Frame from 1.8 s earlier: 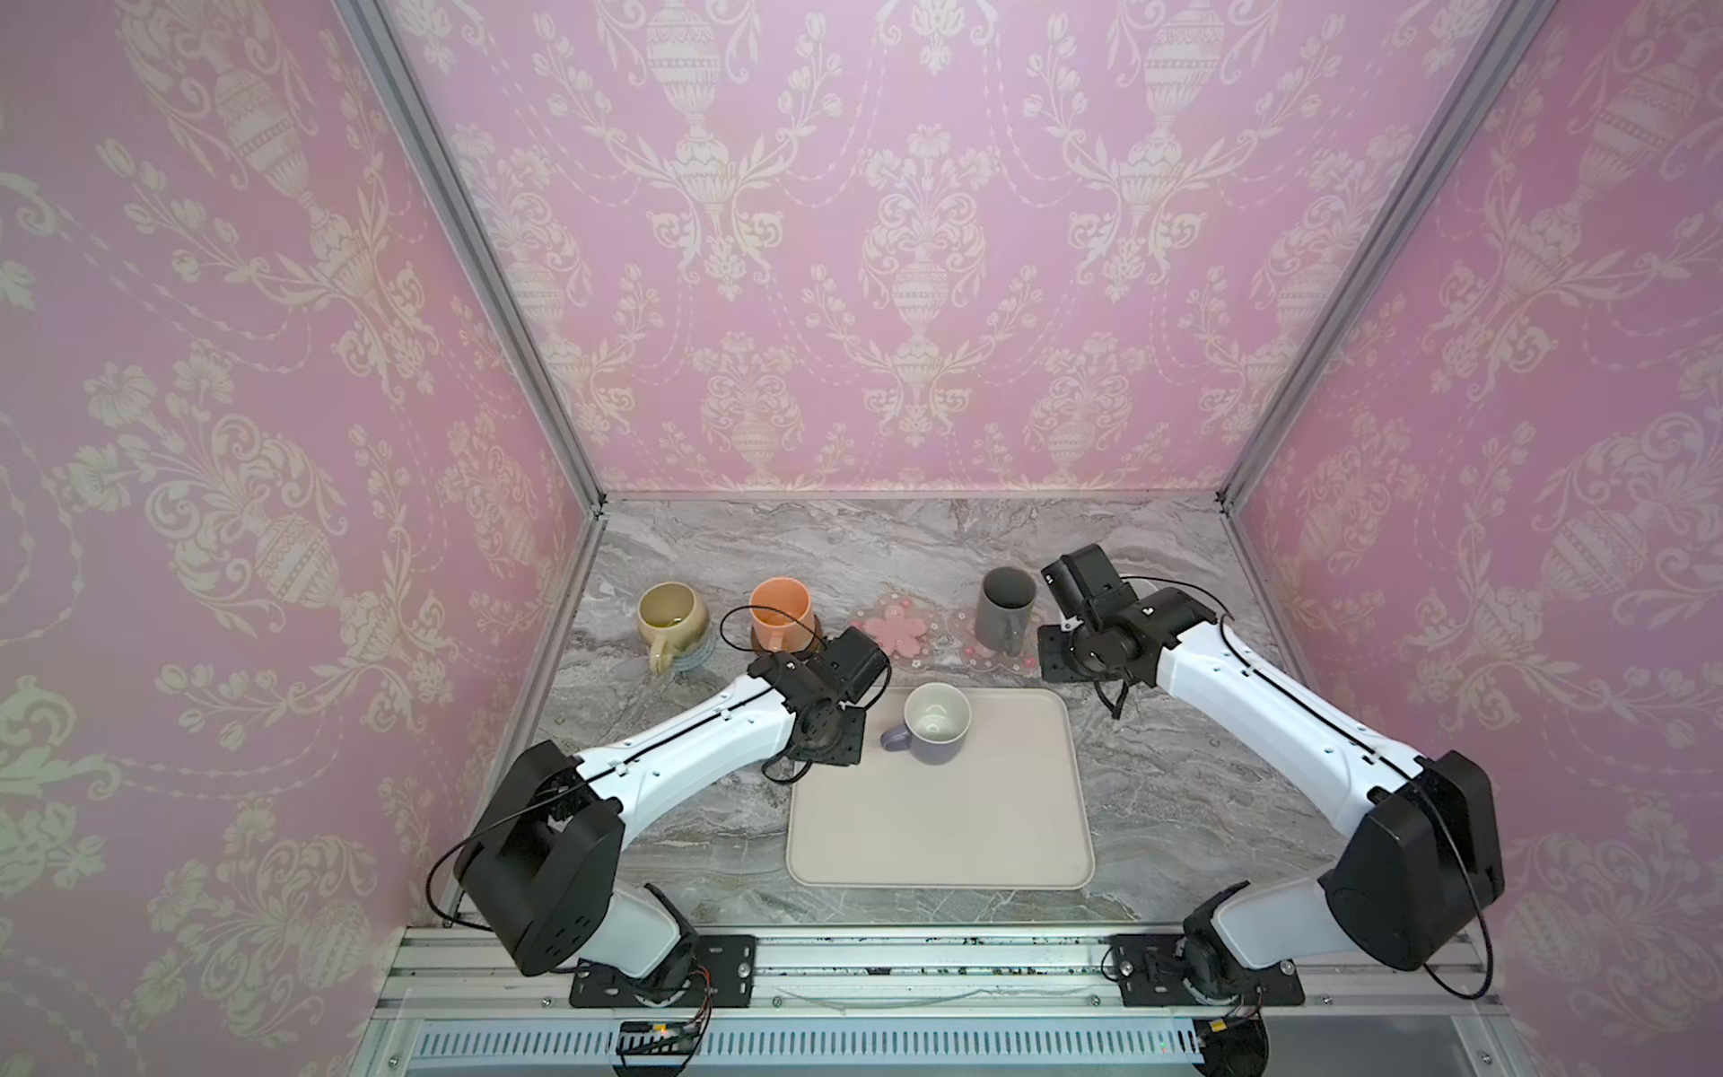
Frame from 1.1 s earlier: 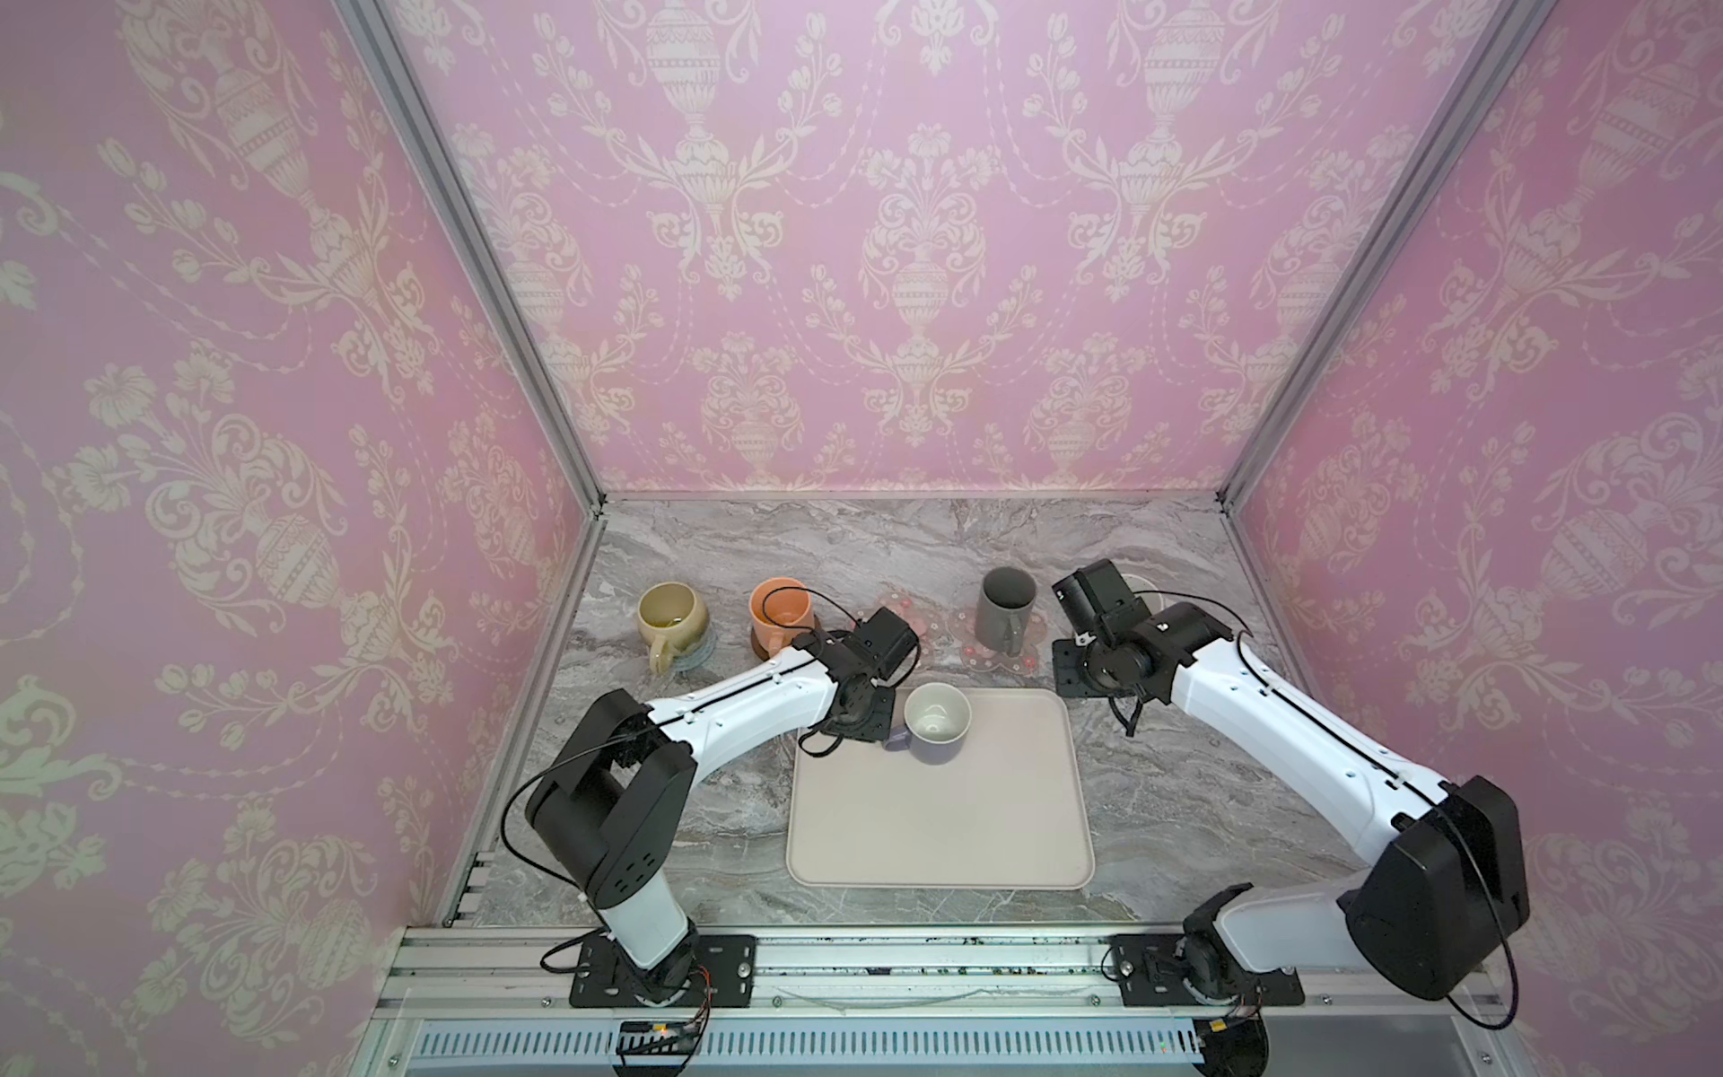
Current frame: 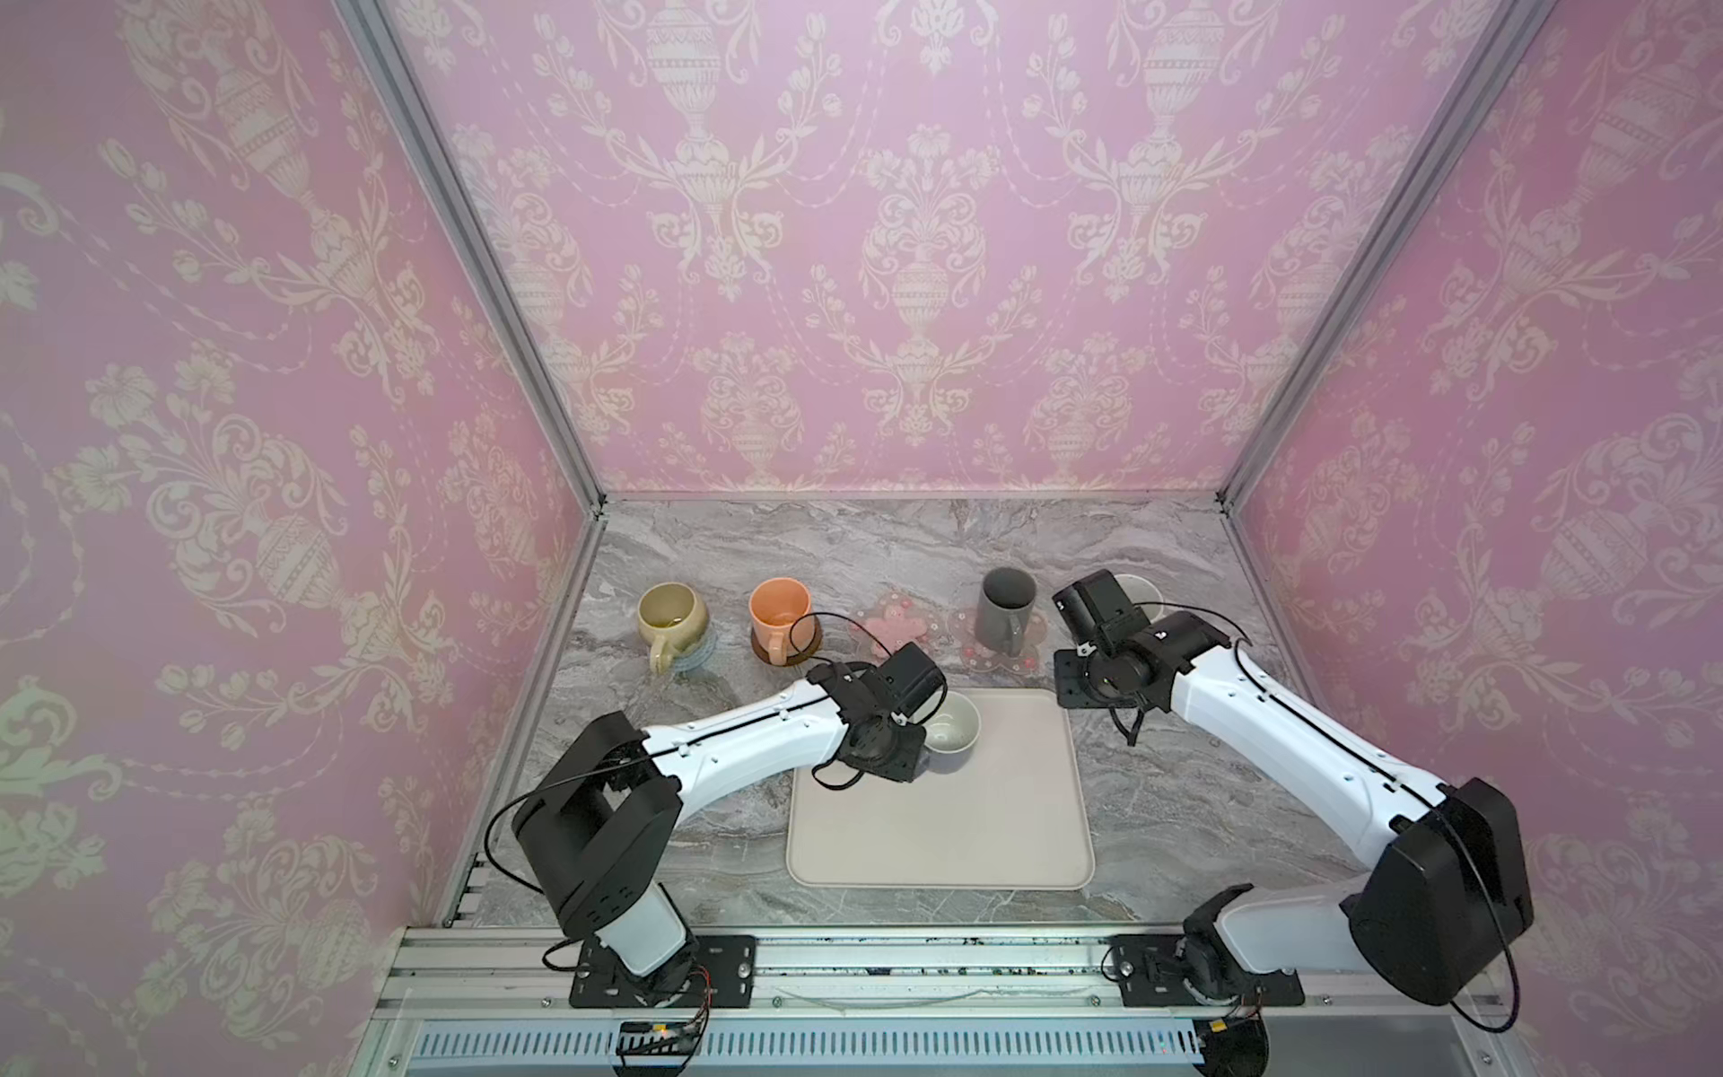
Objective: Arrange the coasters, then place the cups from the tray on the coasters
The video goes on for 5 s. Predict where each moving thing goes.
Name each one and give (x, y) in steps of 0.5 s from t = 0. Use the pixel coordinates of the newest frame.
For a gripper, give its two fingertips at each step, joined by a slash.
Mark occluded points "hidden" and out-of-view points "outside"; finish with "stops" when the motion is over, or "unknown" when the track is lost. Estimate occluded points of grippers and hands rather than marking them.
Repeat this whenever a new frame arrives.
robot's left gripper: (883, 756)/(903, 762) (881, 753)/(907, 763) (896, 771)/(923, 787) (904, 762)/(930, 778) (911, 758)/(931, 770) (917, 757)/(927, 763) (905, 747)/(915, 752) (878, 718)/(888, 722) (876, 668)/(887, 671) (874, 658)/(884, 661) (874, 638)/(884, 640)
robot's right gripper: (1065, 684)/(1095, 683) (1061, 681)/(1091, 681) (1065, 675)/(1098, 675) (1065, 675)/(1098, 675) (1065, 677)/(1098, 677) (1065, 677)/(1098, 677) (1074, 686)/(1108, 687) (1096, 696)/(1132, 698) (1124, 705)/(1164, 708) (1147, 725)/(1191, 729) (1137, 722)/(1181, 725)

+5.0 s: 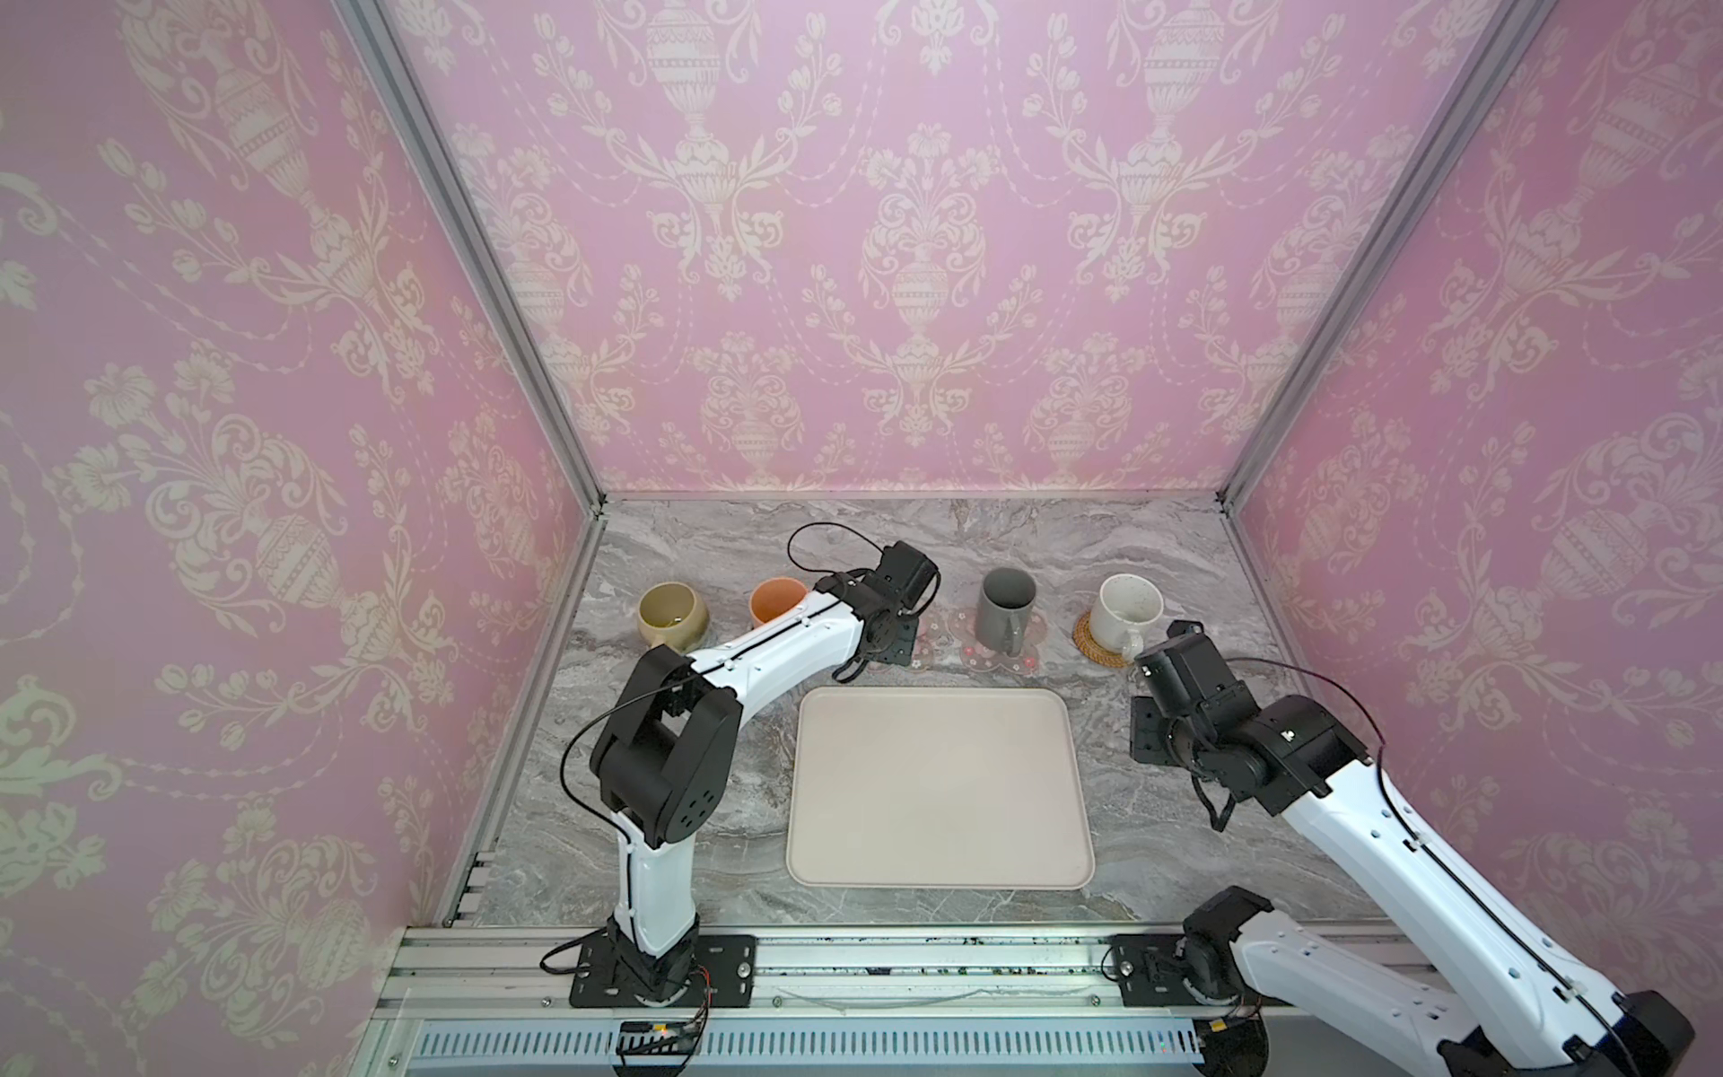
robot's left gripper: (874, 638)/(884, 640) (880, 640)/(890, 642) (885, 638)/(895, 640) (886, 639)/(896, 640) (888, 642)/(898, 644) (889, 642)/(907, 643) (892, 642)/(912, 643) (876, 627)/(900, 628) (772, 638)/(804, 640) (660, 662)/(719, 652) (610, 694)/(683, 670)
robot's right gripper: (1137, 722)/(1181, 725) (1130, 715)/(1174, 718) (1129, 716)/(1173, 719) (1128, 716)/(1173, 719) (1128, 719)/(1173, 722) (1127, 719)/(1173, 722) (1127, 720)/(1172, 723) (1122, 719)/(1168, 722) (1097, 682)/(1152, 681) (1114, 650)/(1175, 654) (1121, 646)/(1192, 659)

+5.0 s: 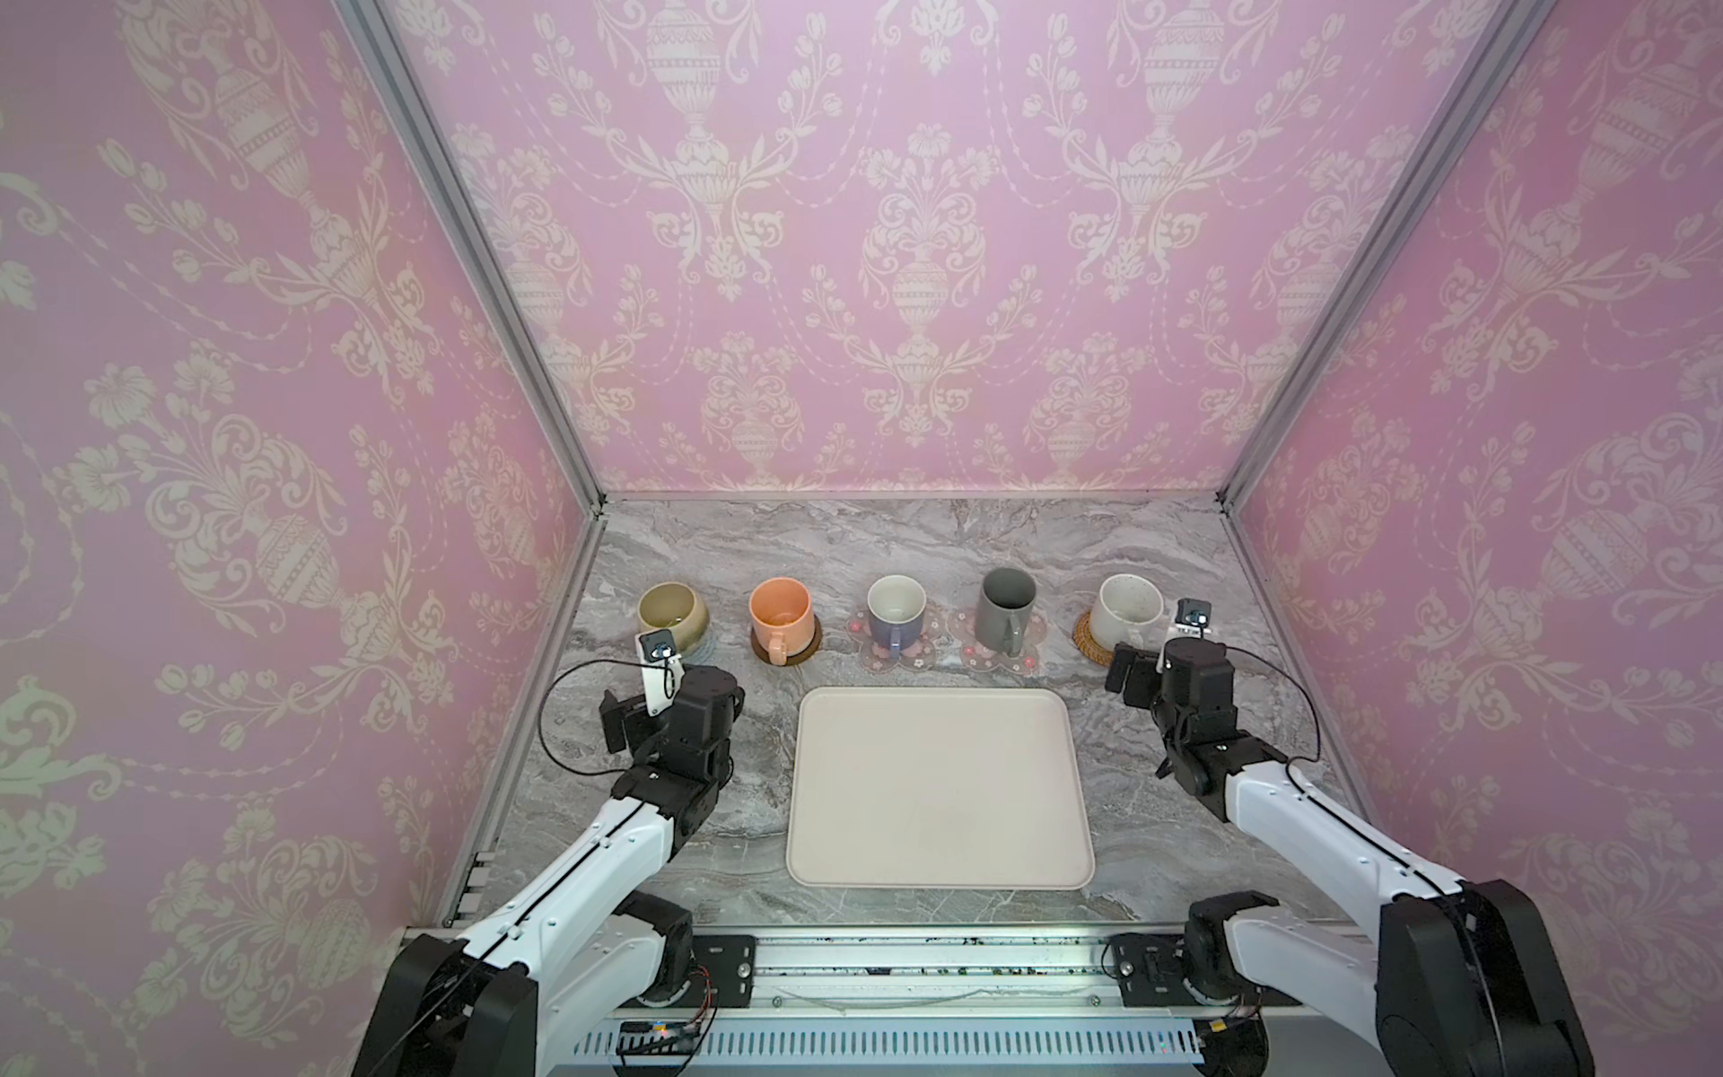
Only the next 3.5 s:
robot's left gripper: (610, 694)/(683, 670) (623, 692)/(693, 673) (642, 663)/(709, 649) (637, 657)/(705, 645) stops
robot's right gripper: (1121, 646)/(1192, 659) (1119, 641)/(1188, 651) (1107, 639)/(1173, 646) (1091, 640)/(1154, 639) stops

